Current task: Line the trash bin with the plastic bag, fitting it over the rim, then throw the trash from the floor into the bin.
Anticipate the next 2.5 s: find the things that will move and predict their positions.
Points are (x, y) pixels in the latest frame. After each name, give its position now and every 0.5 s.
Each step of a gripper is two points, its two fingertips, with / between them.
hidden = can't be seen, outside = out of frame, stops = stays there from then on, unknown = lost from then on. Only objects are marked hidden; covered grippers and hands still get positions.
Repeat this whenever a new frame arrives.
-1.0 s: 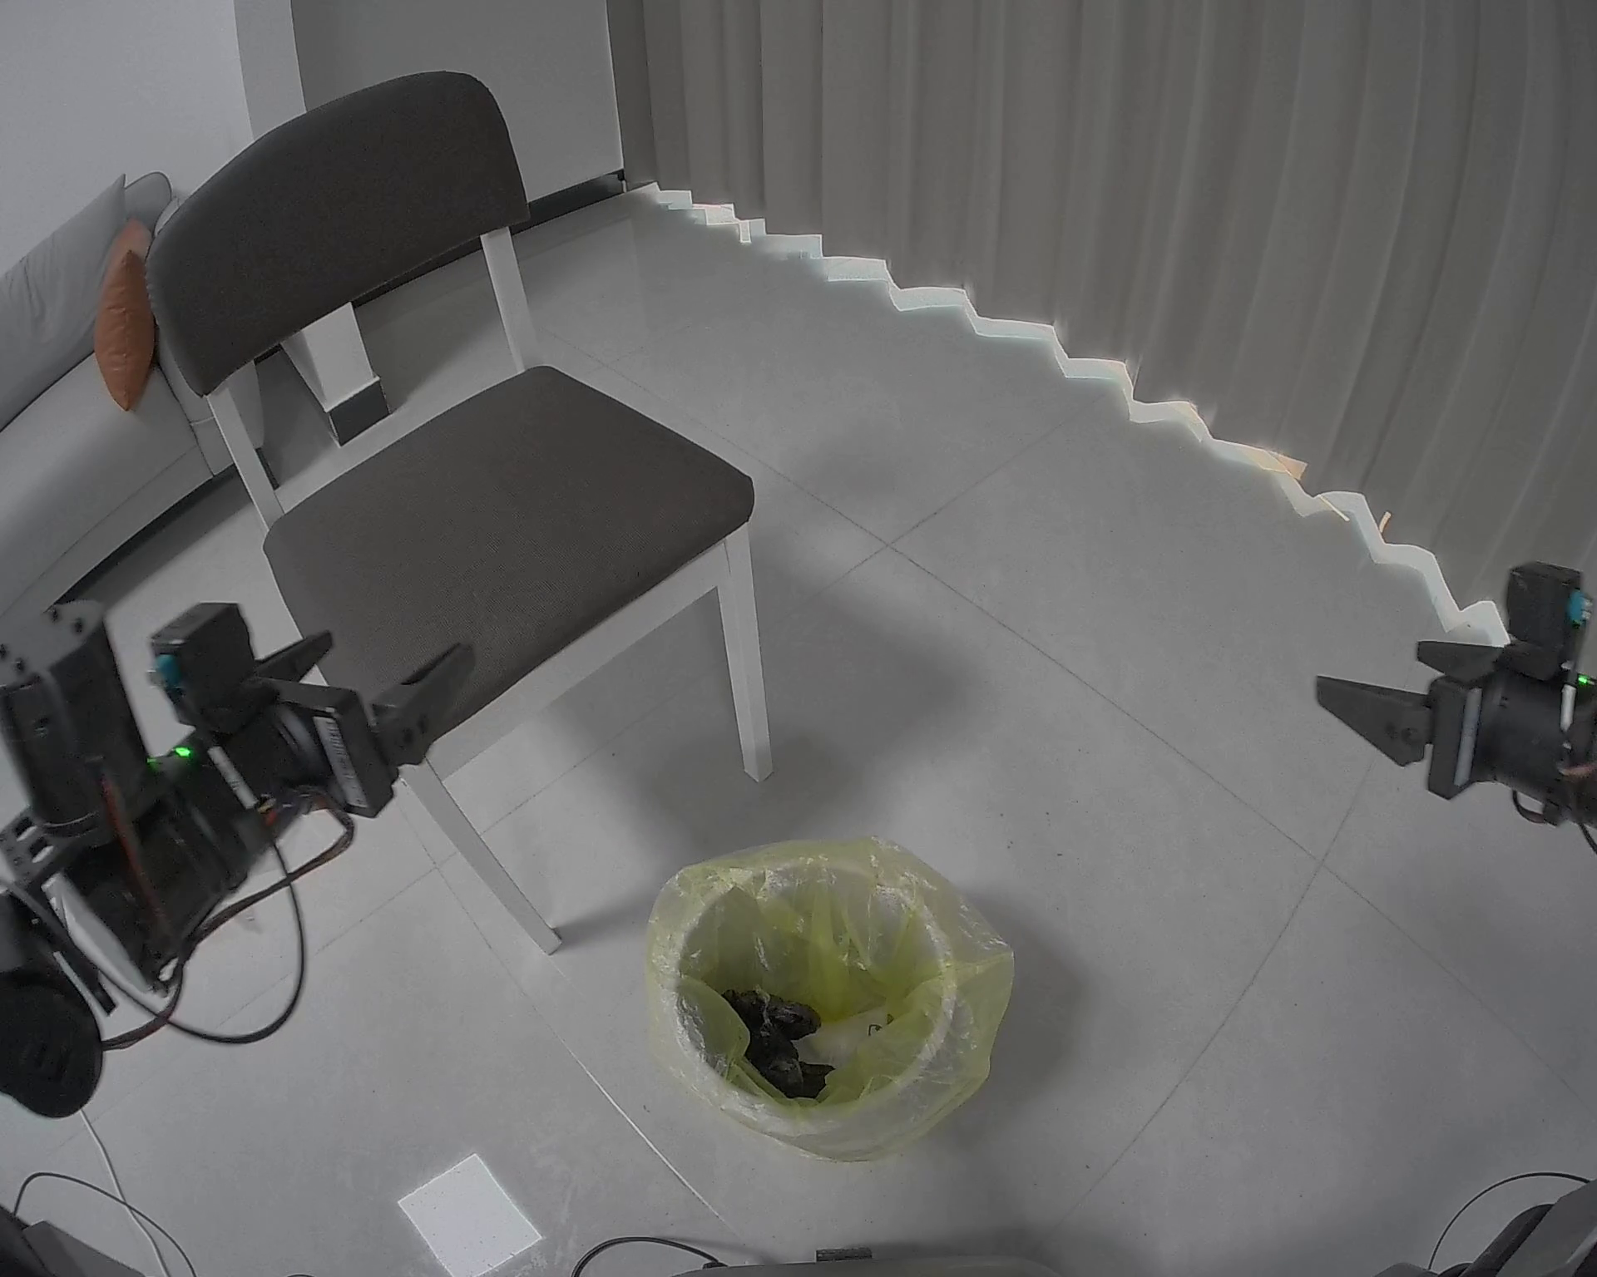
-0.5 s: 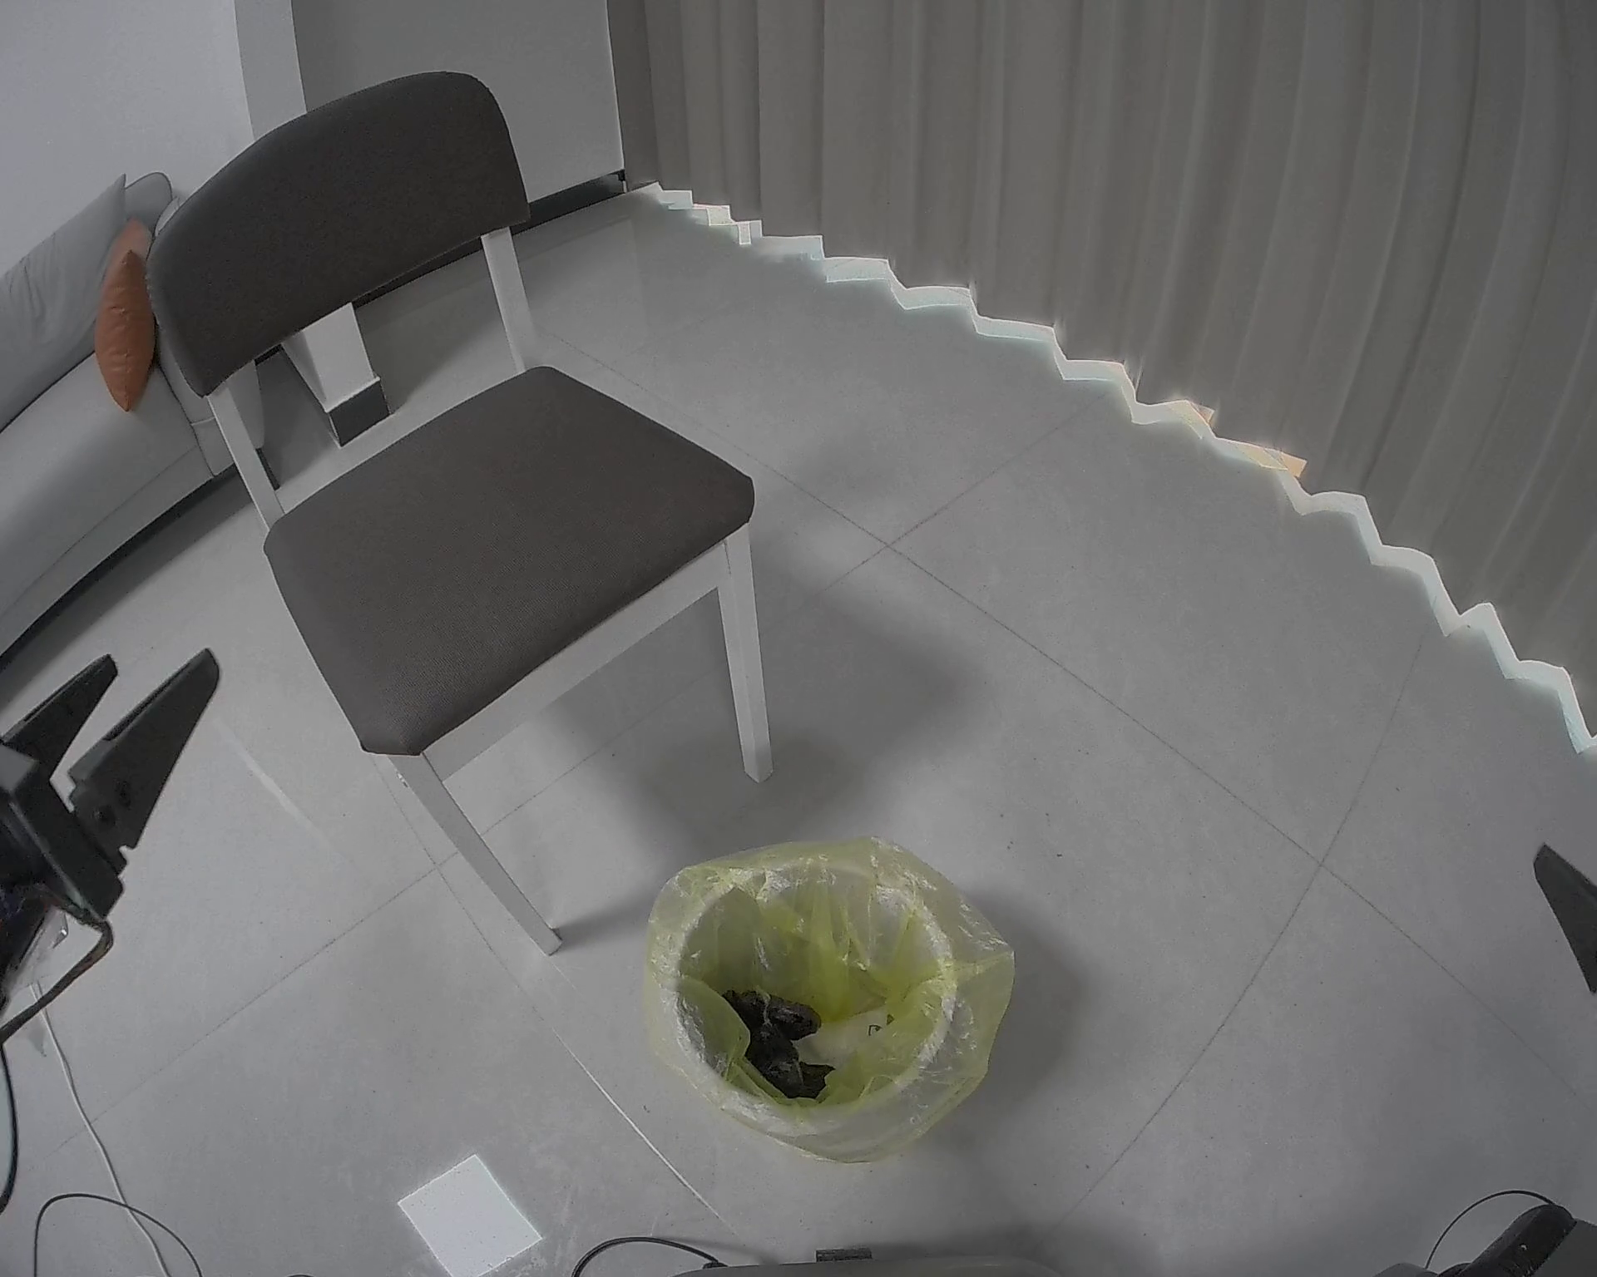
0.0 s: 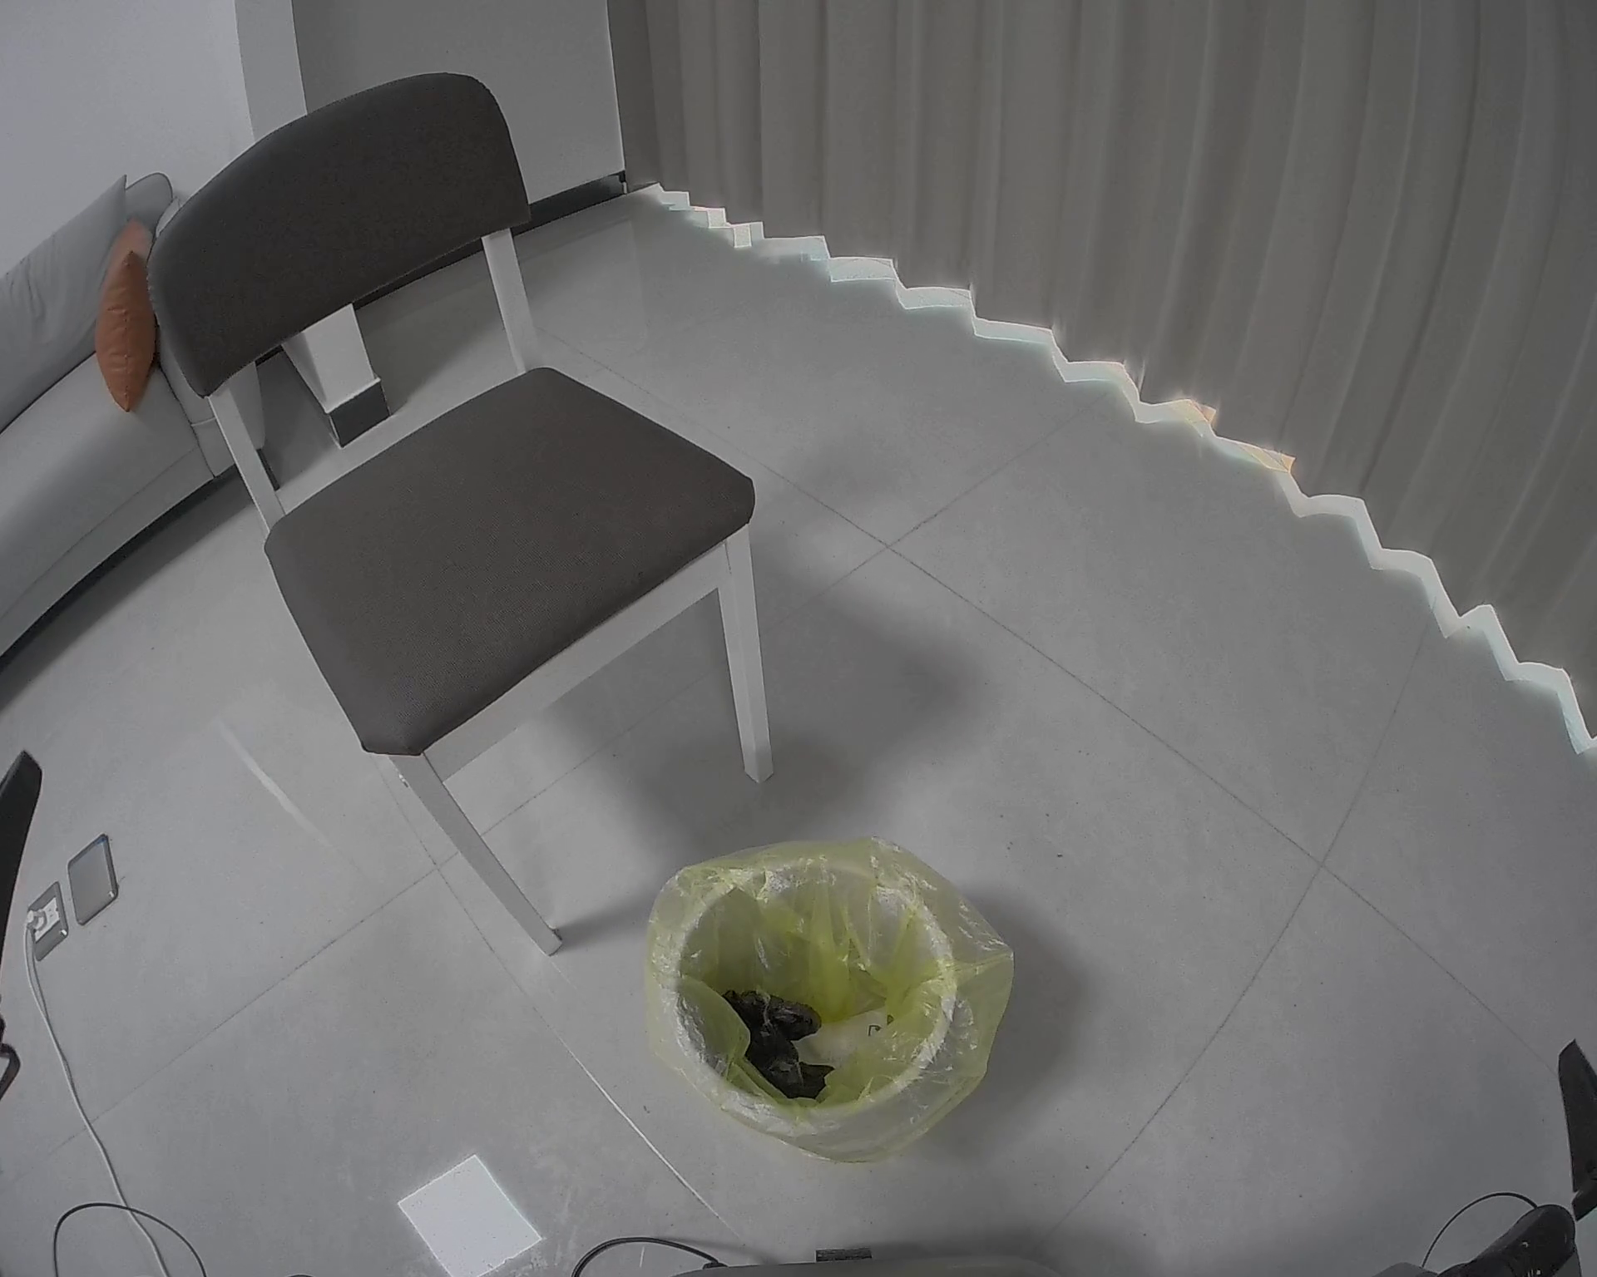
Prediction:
robot's left gripper: outside/(48, 784) outside/(44, 965) outside/(76, 1049) (63, 1059)/(169, 1105) (67, 1062)/(177, 1112) (74, 1066)/(185, 1119)
robot's right gripper: (1573, 1039)/outside (1548, 1044)/outside (1504, 1078)/(1584, 1005) (1525, 1051)/outside (1511, 1065)/(1594, 1013) (1519, 1057)/outside

